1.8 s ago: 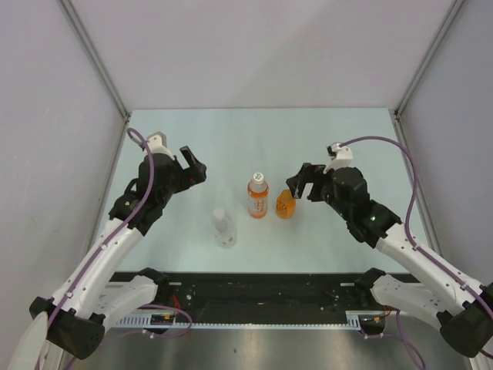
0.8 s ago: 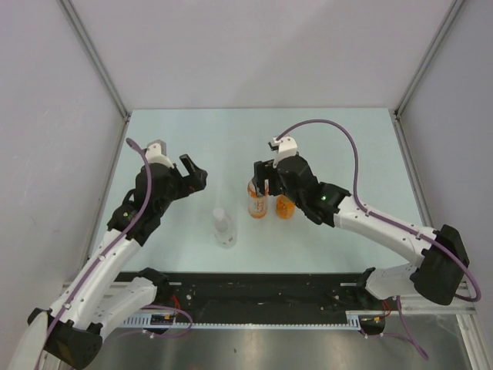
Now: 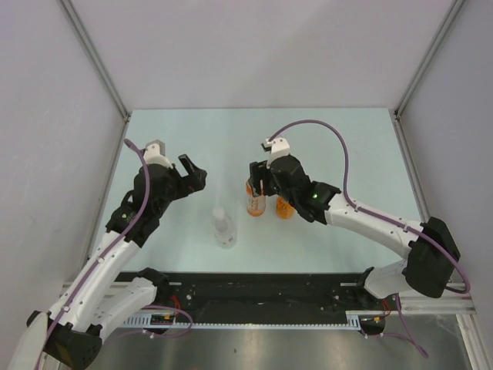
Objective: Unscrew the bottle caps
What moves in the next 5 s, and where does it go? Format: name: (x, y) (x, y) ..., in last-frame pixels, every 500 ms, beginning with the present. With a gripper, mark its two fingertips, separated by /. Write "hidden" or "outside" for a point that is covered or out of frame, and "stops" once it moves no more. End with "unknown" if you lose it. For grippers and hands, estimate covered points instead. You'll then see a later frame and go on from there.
tall orange-labelled bottle: (257, 197) (252, 198) (264, 177) (271, 165) (268, 175) (262, 188) (258, 191) (257, 191) (256, 191) (254, 185) (255, 179)
white bottle cap: (257, 177) (255, 176) (279, 156) (300, 141) (302, 143) (294, 152) (291, 154) (289, 154) (286, 155) (283, 150) (282, 143)
robot's left gripper: (180, 180)/(204, 172) (179, 180)/(204, 172) (178, 170)/(203, 161) (213, 118)/(234, 127) (246, 140)/(255, 159) (264, 167)/(267, 189) (264, 183)/(267, 203) (271, 187)/(272, 204) (271, 191)/(272, 203) (264, 177)/(271, 189) (262, 171)/(273, 185)
robot's right gripper: (250, 181)/(269, 174) (252, 176)/(261, 174) (264, 165)/(271, 163) (313, 126)/(318, 128) (298, 147)/(299, 147) (288, 158)/(290, 156) (286, 157)/(288, 155) (281, 161)/(282, 157) (280, 162)/(284, 154) (292, 146)/(305, 140) (288, 148)/(304, 147)

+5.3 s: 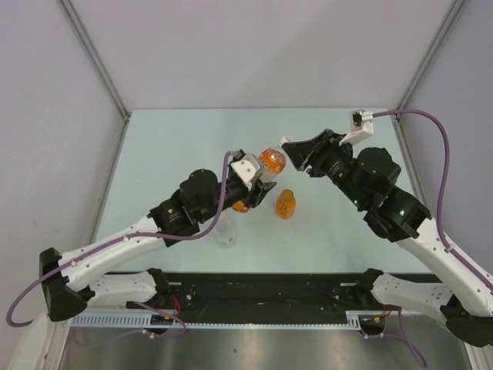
tall orange-labelled bottle: (259, 178) (257, 177) (257, 177) (255, 179) (256, 187) (257, 201) (260, 215) (258, 219) (257, 206) (255, 188) (254, 173)
white bottle cap: (284, 143) (280, 141) (280, 142) (279, 143) (281, 149) (283, 165) (284, 183) (284, 189) (280, 176) (276, 154) (273, 137)
robot's left gripper: (265, 169)/(276, 182) (261, 167)/(274, 180) (262, 167)/(274, 180) (262, 169)/(274, 182) (269, 181)/(275, 196) (281, 204)/(275, 219) (277, 222)/(266, 234) (273, 229)/(262, 240) (280, 200)/(276, 214) (268, 170)/(276, 181) (254, 164)/(267, 175)
robot's right gripper: (285, 144)/(297, 146) (279, 140)/(291, 143) (279, 138)/(287, 140) (277, 140)/(284, 140) (279, 149)/(284, 145) (279, 168)/(280, 159) (284, 188)/(283, 177) (284, 197)/(282, 186) (283, 198)/(283, 169) (292, 162)/(305, 144) (277, 140)/(295, 139)

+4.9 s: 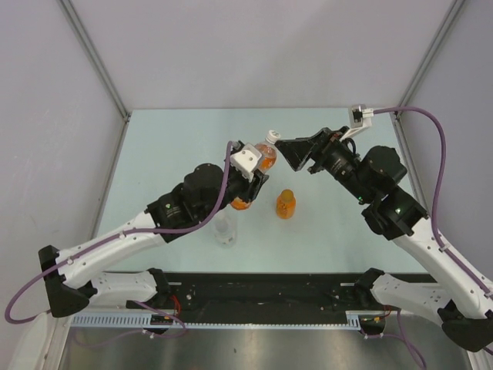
tall orange-labelled bottle: (254, 173) (254, 174) (255, 176) (256, 177) (257, 178) (257, 181) (263, 194) (262, 216) (261, 224) (259, 224) (260, 211)
white bottle cap: (273, 136) (273, 138) (275, 141) (276, 143) (276, 144) (277, 146) (283, 157) (288, 184) (293, 201) (295, 207) (294, 186)
robot's left gripper: (256, 165)/(268, 175) (253, 164)/(266, 174) (258, 167)/(270, 178) (258, 168)/(270, 179) (259, 169)/(271, 179) (260, 171)/(272, 182) (275, 190)/(280, 205) (279, 221)/(272, 233) (276, 233)/(265, 241) (273, 235)/(263, 241) (277, 220)/(267, 226)
robot's right gripper: (277, 142)/(295, 139) (274, 135)/(289, 135) (272, 134)/(283, 134) (272, 135)/(281, 135) (272, 138)/(280, 138) (273, 140)/(279, 140) (275, 159)/(279, 152) (280, 190)/(279, 179) (286, 210)/(282, 197) (289, 216)/(284, 203) (290, 219)/(281, 181)

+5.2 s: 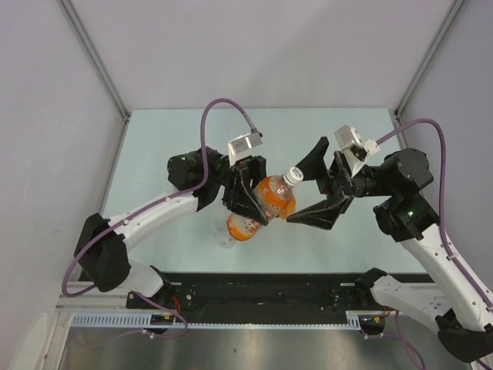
tall orange-labelled bottle: (261, 206) (266, 175) (254, 164) (254, 167) (261, 171) (265, 174) (267, 176) (267, 180) (267, 189) (266, 213) (264, 223)
white bottle cap: (293, 176) (287, 135) (270, 123) (272, 129) (283, 135) (289, 140) (291, 142) (293, 146) (296, 155) (299, 184) (302, 204)
robot's left gripper: (278, 215)/(268, 222) (284, 173)/(283, 185) (262, 160)/(270, 167) (257, 161)/(267, 168) (265, 163)/(275, 172) (269, 165)/(279, 174) (271, 167)/(280, 176) (271, 168)/(280, 177) (280, 185)/(284, 197) (284, 217)/(279, 228) (278, 232)/(267, 240)
robot's right gripper: (287, 216)/(279, 179) (285, 191)/(290, 163) (294, 167)/(309, 149) (293, 139)/(310, 141) (287, 138)/(304, 140) (286, 138)/(295, 139) (288, 136)/(294, 137) (286, 138)/(292, 138) (288, 155)/(291, 149) (293, 189)/(292, 176) (299, 214)/(295, 199)

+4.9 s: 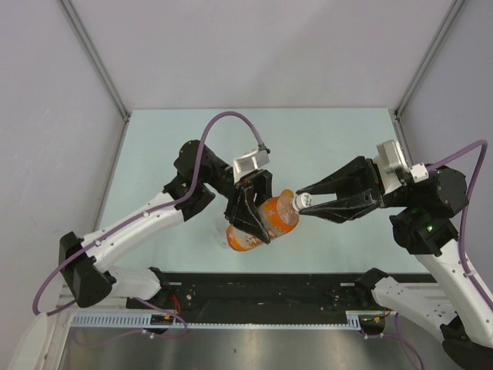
tall orange-labelled bottle: (264, 222) (263, 224) (266, 222) (268, 206) (271, 188) (264, 168) (265, 167) (267, 170) (267, 172) (268, 173) (268, 178)
white bottle cap: (302, 202) (303, 212) (304, 207) (303, 183) (302, 157) (284, 128) (286, 128) (290, 133) (291, 135) (293, 137) (294, 142)
robot's left gripper: (280, 230)/(270, 239) (277, 234)/(266, 241) (280, 229)/(270, 237) (284, 217)/(276, 226) (287, 190)/(285, 202) (275, 162)/(281, 173) (269, 157)/(279, 166) (269, 160)/(280, 169) (272, 164)/(282, 172) stops
robot's right gripper: (298, 207)/(295, 193) (300, 219)/(296, 204) (302, 215)/(299, 200) (303, 218)/(297, 185) (295, 201)/(297, 169) (299, 158)/(313, 141) (295, 135)/(312, 131) (290, 131)/(305, 130) (288, 131)/(299, 130) (290, 131)/(296, 131) (288, 134)/(294, 132)

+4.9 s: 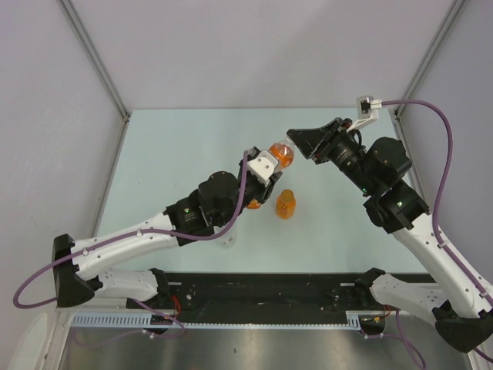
tall orange-labelled bottle: (268, 173) (267, 188) (267, 213) (267, 223) (265, 219) (264, 215) (260, 191) (251, 151) (243, 141) (235, 142) (227, 143)
white bottle cap: (292, 137) (299, 153) (302, 185) (306, 205) (306, 204) (306, 201) (321, 176) hidden hidden hidden hidden
robot's left gripper: (272, 164)/(282, 173) (279, 180)/(284, 192) (282, 213)/(278, 226) (282, 231)/(272, 239) (279, 234)/(268, 241) (277, 224)/(267, 231) (276, 196)/(268, 204) (271, 148)/(270, 157) (244, 128)/(251, 136) (233, 132)/(242, 139) (233, 136)/(242, 142)
robot's right gripper: (289, 131)/(295, 131) (291, 150)/(295, 143) (296, 187)/(295, 174) (303, 210)/(300, 195) (305, 218)/(302, 203) (305, 208)/(304, 194) (317, 197)/(318, 183) (326, 124)/(336, 123) (342, 144)/(349, 147) (331, 161)/(337, 164) (327, 162)/(334, 164)

